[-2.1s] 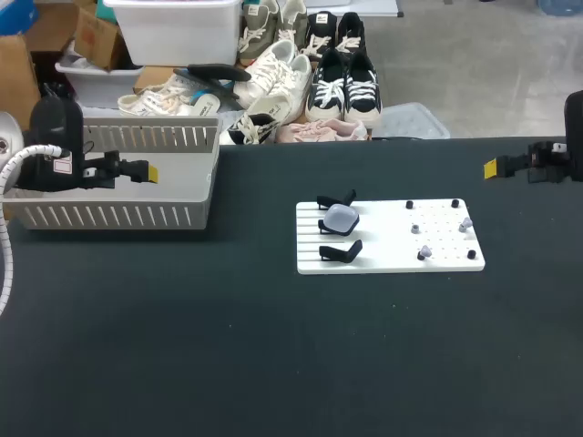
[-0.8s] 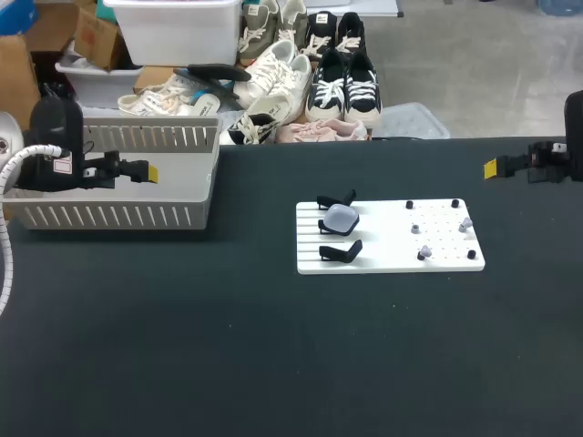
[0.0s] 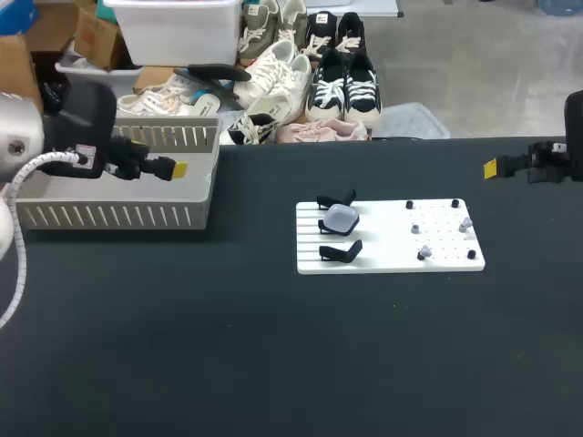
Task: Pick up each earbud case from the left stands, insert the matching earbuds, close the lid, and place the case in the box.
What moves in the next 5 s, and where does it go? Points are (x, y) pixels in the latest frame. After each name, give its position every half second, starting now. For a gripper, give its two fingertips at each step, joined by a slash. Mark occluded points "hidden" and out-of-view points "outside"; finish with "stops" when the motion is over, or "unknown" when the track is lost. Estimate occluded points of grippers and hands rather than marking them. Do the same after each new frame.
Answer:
robot's left gripper: (147, 152)/(182, 169) (189, 130)/(208, 163) (230, 140)/(237, 177) (260, 161)/(264, 196) (285, 176)/(286, 212) (298, 191)/(299, 216) (310, 198)/(311, 225) (318, 201)/(318, 225) (324, 205)/(324, 227) (330, 207)/(330, 227) (333, 211)/(334, 227)

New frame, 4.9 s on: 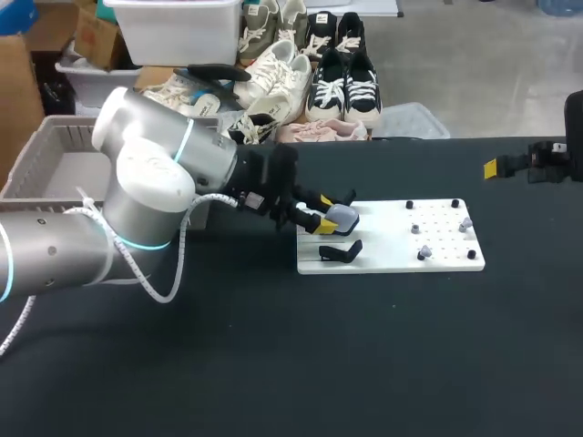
lavender earbud case: (341, 218) (341, 218) (339, 211) (336, 203) (334, 196) (332, 190) (330, 184) (336, 187) (349, 197) (352, 203) (353, 205)
robot's left gripper: (333, 211)/(333, 228) (335, 213)/(336, 228) (335, 217)/(336, 227) (333, 212)/(333, 221) (331, 190)/(331, 200) (330, 181)/(330, 192) (327, 182)/(327, 194) (327, 183)/(327, 194) (343, 197)/(343, 209) (351, 203)/(351, 216) (350, 204)/(350, 217)
robot's right gripper: (488, 173)/(528, 176) (488, 173)/(528, 176) (488, 173)/(528, 176) (488, 173)/(528, 176) (488, 173)/(528, 176) (488, 173)/(528, 176) (488, 173)/(528, 176) (488, 173)/(528, 176) (478, 177)/(517, 177) (461, 204)/(496, 192) (424, 219)/(459, 197)

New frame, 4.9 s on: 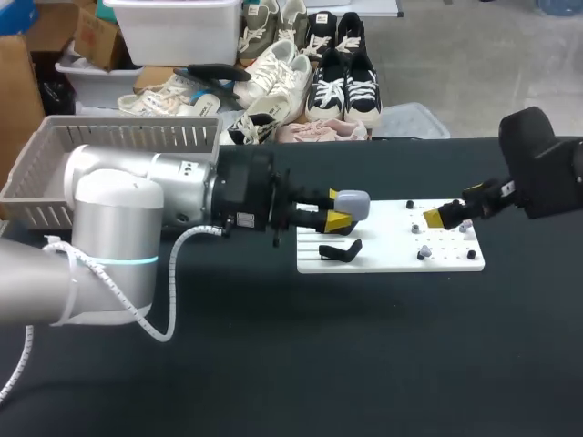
robot's right gripper: (430, 219)/(464, 197) (416, 222)/(451, 199) (414, 222)/(449, 200) (397, 223)/(432, 199) (380, 219)/(417, 195) (371, 215)/(408, 192) (368, 213)/(406, 191) (367, 212)/(405, 191) (366, 209)/(405, 189) (365, 190)/(405, 170) (419, 174)/(465, 150)

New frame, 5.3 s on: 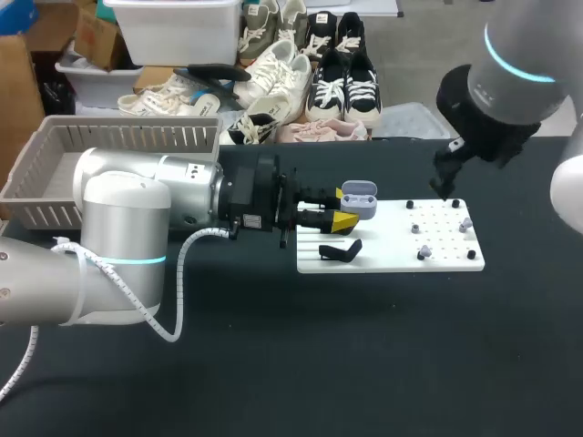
robot's right gripper: (445, 193)/(494, 164) (445, 215)/(495, 189) (453, 223)/(491, 205) (458, 229)/(487, 216) (462, 225)/(483, 215) (462, 227)/(481, 218) (461, 227)/(478, 220) (462, 227)/(477, 221) (463, 228)/(475, 223) (464, 228)/(472, 224) (463, 221)/(471, 218)

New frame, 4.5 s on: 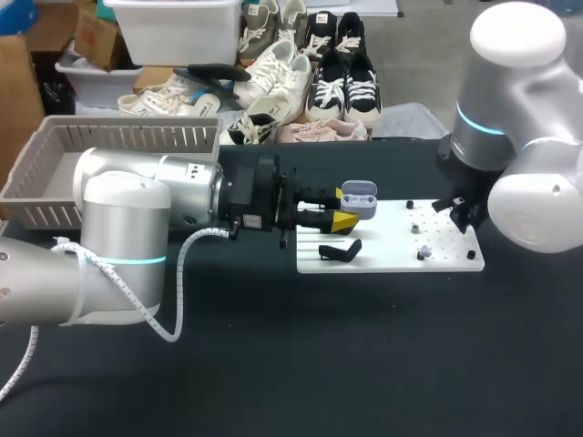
lavender earbud: (466, 223) (465, 225) (463, 228) (461, 230) (459, 231) (458, 231) (458, 228) (451, 213) (420, 188) (374, 185) (355, 188)
robot's right gripper: (464, 228)/(472, 224) (463, 221)/(471, 218) (463, 222)/(471, 219) (456, 237)/(465, 234) (459, 237)/(468, 235) (453, 236)/(463, 237) (455, 235)/(465, 236) (455, 219)/(465, 220) (421, 190)/(431, 192) (368, 188)/(379, 190) (354, 191)/(363, 193)

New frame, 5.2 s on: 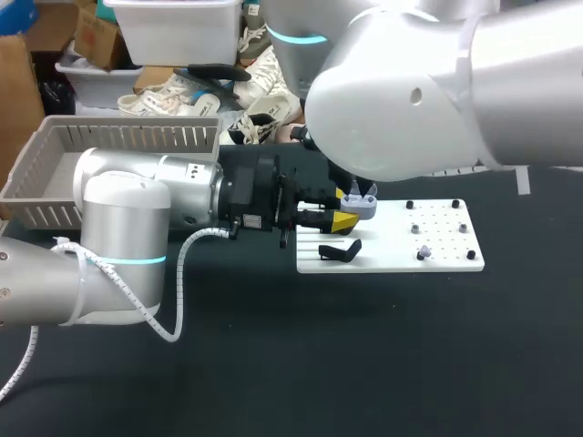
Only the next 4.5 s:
lavender earbud: (354, 189) (358, 189) (360, 188) (353, 189) (359, 191) (362, 193) (363, 194) (363, 196) stops
robot's right gripper: (354, 191)/(364, 192) (357, 191)/(366, 193) (360, 188)/(369, 191) (353, 191)/(362, 193) (358, 192)/(367, 195) (361, 195)/(371, 197) (361, 195)/(371, 198) (362, 196)/(372, 199) (362, 199)/(372, 202) (352, 194)/(376, 201)

